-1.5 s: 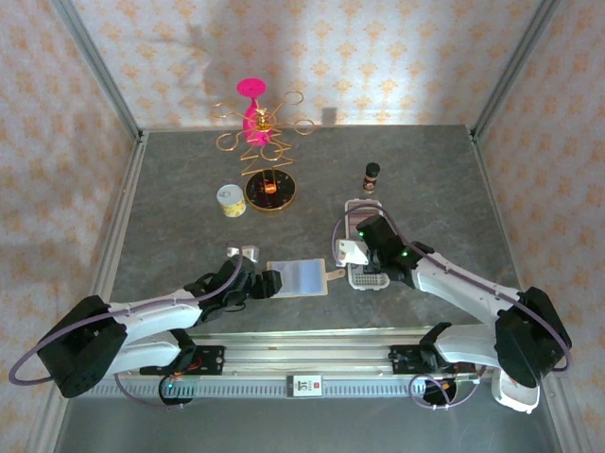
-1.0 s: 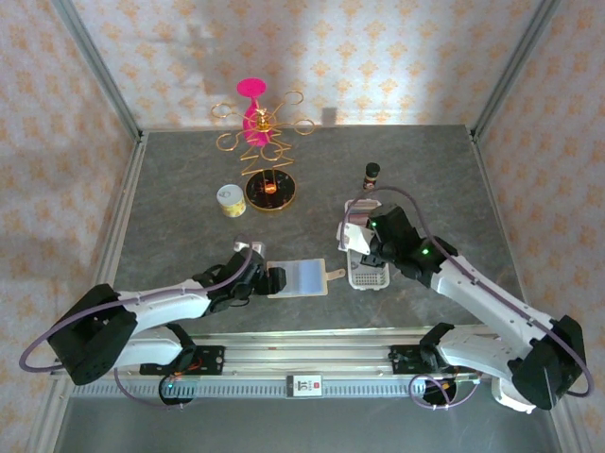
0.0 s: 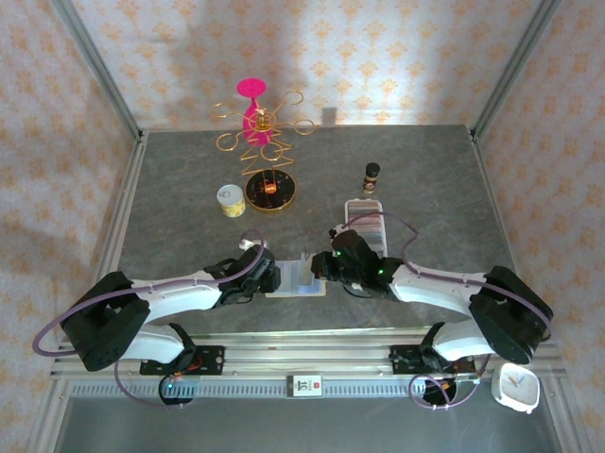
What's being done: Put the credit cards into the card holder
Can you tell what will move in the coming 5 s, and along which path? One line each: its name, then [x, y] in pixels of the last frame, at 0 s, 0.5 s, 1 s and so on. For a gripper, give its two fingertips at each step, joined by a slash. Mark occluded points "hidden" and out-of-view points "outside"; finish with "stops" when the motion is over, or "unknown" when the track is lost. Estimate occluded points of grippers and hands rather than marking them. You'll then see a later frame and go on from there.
light grey credit card: [306, 269] [305, 269] [303, 269] [302, 269] [300, 275] [295, 277] [290, 277] [287, 277] stops
robot's right gripper: [313, 263]/[313, 263] [308, 263]/[308, 263] [310, 264]/[310, 264] [312, 265]/[312, 265] [307, 272]/[307, 272] [304, 273]/[304, 273] [297, 272]/[297, 272] [294, 271]/[294, 272] [294, 271]/[299, 272] [297, 273]/[297, 273] [286, 273]/[287, 273]

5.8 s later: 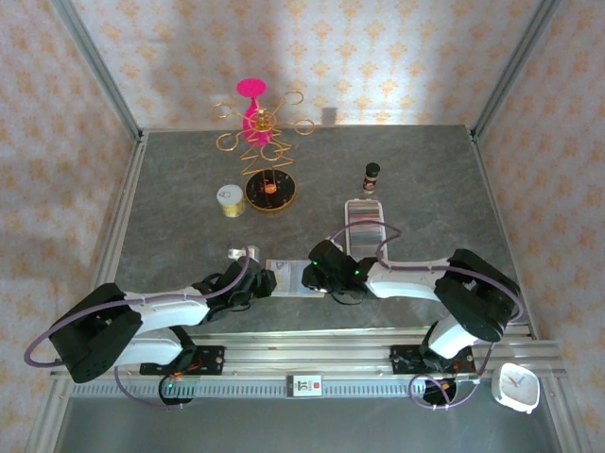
robot's right gripper: [307, 278]/[315, 280] [295, 276]/[304, 278] [285, 273]/[293, 275] [278, 267]/[285, 270] [277, 267]/[286, 270] [302, 273]/[314, 276] [303, 277]/[316, 280] [290, 274]/[302, 277] [279, 271]/[290, 274] [271, 271]/[282, 274] [259, 262]/[269, 266]

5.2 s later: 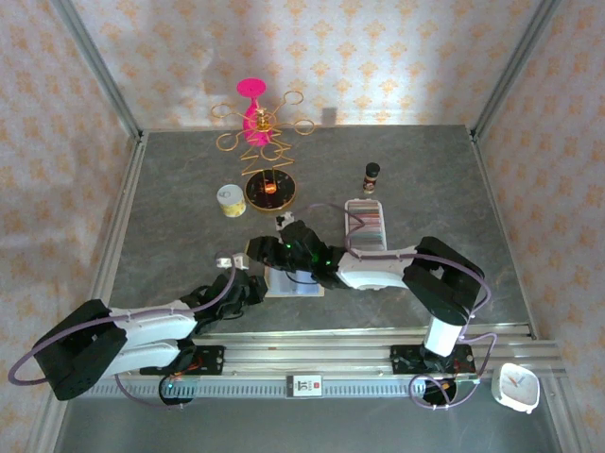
light grey credit card: [368, 253] [368, 253] [368, 253] hidden hidden hidden hidden hidden hidden [318, 236] [306, 261]
robot's left gripper: [262, 282]/[265, 281] [252, 282]/[258, 281] [254, 276]/[261, 275] [254, 277]/[261, 275] [254, 276]/[262, 275] [255, 276]/[262, 275] [255, 276]/[261, 275] [255, 278]/[263, 277] [254, 277]/[272, 275] [260, 277]/[278, 275] [260, 277]/[280, 276]
robot's right gripper: [247, 248]/[257, 252] [306, 196]/[323, 190] [365, 250]/[374, 216] [368, 262]/[369, 228] [368, 268]/[367, 235] [366, 257]/[366, 226] [367, 254]/[367, 236] [368, 246]/[368, 239] [363, 249]/[363, 249] [329, 234]/[329, 234] [306, 267]/[306, 267]

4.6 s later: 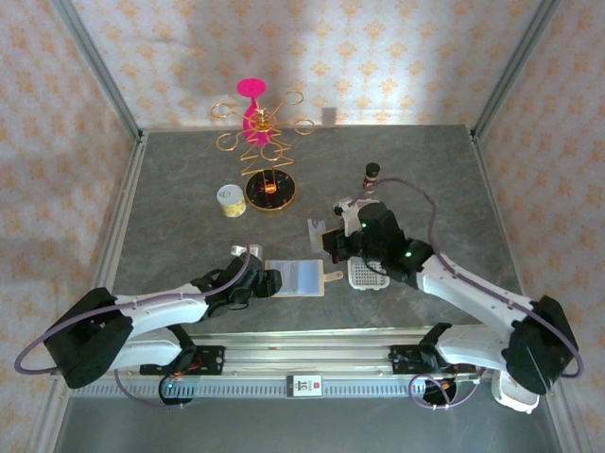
light grey credit card: [318, 236] [302, 267] [299, 268] [297, 269] [296, 269] [299, 271] [302, 263] [299, 268] [296, 272] [293, 277] [285, 275]
robot's right gripper: [322, 237]/[322, 237] [305, 267]/[305, 267] [302, 268]/[302, 268] [300, 268]/[300, 268] [299, 268]/[299, 269] [304, 270]/[304, 270] [304, 262]/[304, 263] [302, 265]/[302, 265] [299, 275]/[299, 275] [295, 277]/[295, 277] [289, 276]/[295, 278]

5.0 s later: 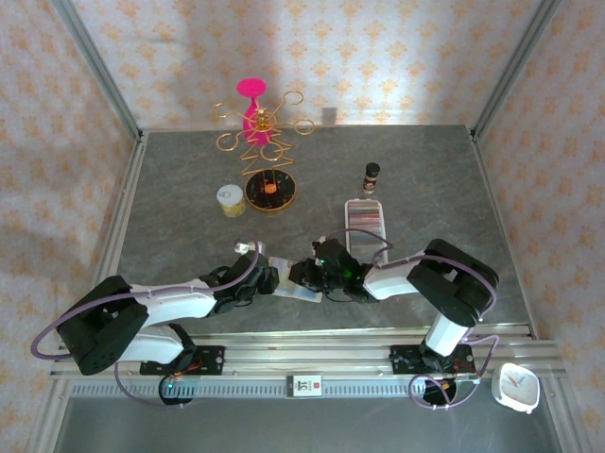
beige card holder: [295, 279] [295, 279] [294, 279] [293, 279] [293, 279] [293, 279] [284, 280] [282, 281] [287, 280] stops
light grey credit card: [285, 275] [288, 276] [286, 277] [283, 277] [282, 277] [279, 277] [269, 278] [268, 278] [273, 274] [278, 270] hidden
robot's left gripper: [266, 275]/[275, 274] [264, 277]/[276, 275] [263, 277]/[276, 276] [265, 277]/[277, 276] [268, 283]/[277, 281] [270, 279]/[270, 279] [259, 281]/[260, 281] [257, 282]/[257, 282] [258, 282]/[258, 282] [283, 277]/[289, 276] [291, 285]/[291, 285]
robot's right gripper: [289, 276]/[295, 278] [301, 277]/[303, 277] [296, 275]/[297, 276] [293, 275]/[294, 275] [293, 275]/[293, 275] [297, 268]/[303, 270] [318, 269]/[331, 273] [324, 273]/[330, 275] [324, 273]/[324, 273] stops

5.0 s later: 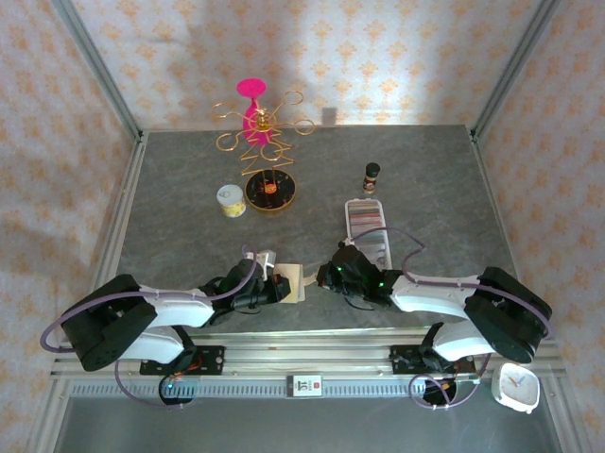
robot's left gripper: [291, 285]/[291, 285] [284, 281]/[284, 281] [278, 284]/[278, 284] [281, 284]/[281, 284] [278, 286]/[278, 286] [278, 286]/[278, 286] [277, 286]/[277, 286] [277, 285]/[277, 285] [267, 282]/[267, 282] [208, 239]/[237, 224] [156, 228]/[187, 208]
robot's right gripper: [319, 273]/[320, 273] [316, 274]/[316, 274] [312, 274]/[312, 274] [294, 277]/[294, 277] [290, 278]/[290, 278] [287, 277]/[287, 277] [287, 279]/[287, 279] [287, 281]/[287, 281] [285, 279]/[286, 279] [290, 218]/[315, 223] [424, 197]/[457, 210]

